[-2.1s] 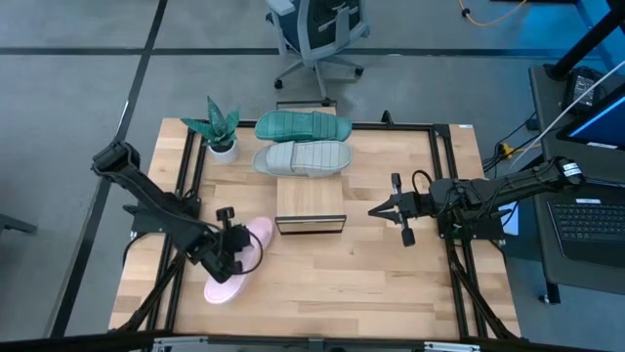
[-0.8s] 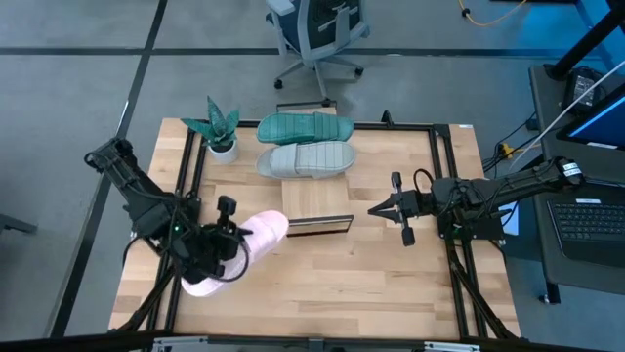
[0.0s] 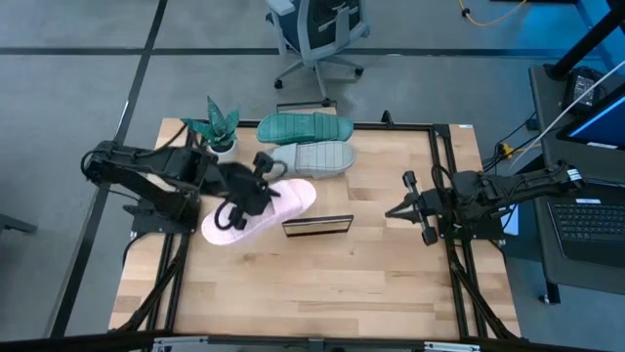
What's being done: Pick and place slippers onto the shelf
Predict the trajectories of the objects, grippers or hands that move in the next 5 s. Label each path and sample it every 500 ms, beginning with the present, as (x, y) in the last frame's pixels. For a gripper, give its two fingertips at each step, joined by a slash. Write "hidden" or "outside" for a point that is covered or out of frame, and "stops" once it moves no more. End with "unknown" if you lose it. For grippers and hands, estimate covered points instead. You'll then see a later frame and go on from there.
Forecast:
pink slipper: (259, 211) (275, 193) (292, 192) (304, 192) (311, 196) (312, 197) (310, 198) (308, 199) (307, 199) (305, 198) (302, 197)
robot's left gripper: (279, 195)/(279, 195) (296, 182)/(296, 182) (313, 182)/(313, 182) (325, 186)/(325, 186) (332, 189)/(332, 189) (332, 190)/(332, 190) (329, 193)/(329, 193) (330, 190)/(329, 192) (333, 183)/(327, 191) (330, 186)/(322, 192) (328, 186)/(322, 192)

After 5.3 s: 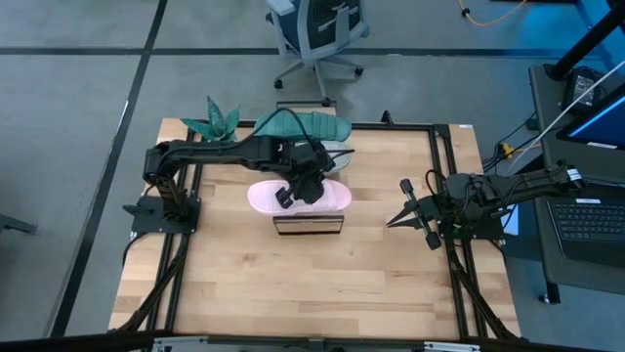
robot's left gripper: (322, 188)/(317, 192) (316, 191)/(312, 195) (320, 188)/(317, 193) (320, 185)/(313, 194) stops
robot's right gripper: (388, 227)/(387, 225) (387, 227)/(387, 225) (387, 227)/(386, 226) (387, 227)/(386, 226) (387, 227)/(386, 226) (386, 228)/(386, 226) (377, 232)/(376, 230) (361, 217)/(361, 216) (343, 201)/(343, 201) (329, 202)/(329, 202) (333, 209)/(333, 209)

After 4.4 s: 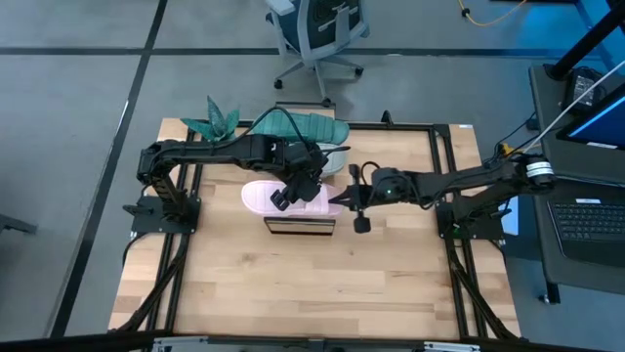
robot's left gripper: (320, 183)/(309, 196) (320, 183)/(309, 196) (315, 183)/(304, 196) (302, 184)/(291, 197) (285, 176)/(277, 194) (269, 170)/(267, 189) (240, 158)/(244, 175) (227, 162)/(231, 179) (242, 180)/(243, 196) (246, 182)/(248, 197) (247, 186)/(248, 201)
robot's right gripper: (329, 202)/(329, 202) (332, 207)/(332, 207) (334, 209)/(334, 209) (334, 208)/(334, 208) (337, 204)/(337, 203) (374, 207)/(373, 204) (394, 204)/(393, 201) (394, 206)/(393, 203) (384, 214)/(383, 211) (390, 220)/(389, 217) (393, 224)/(392, 221)

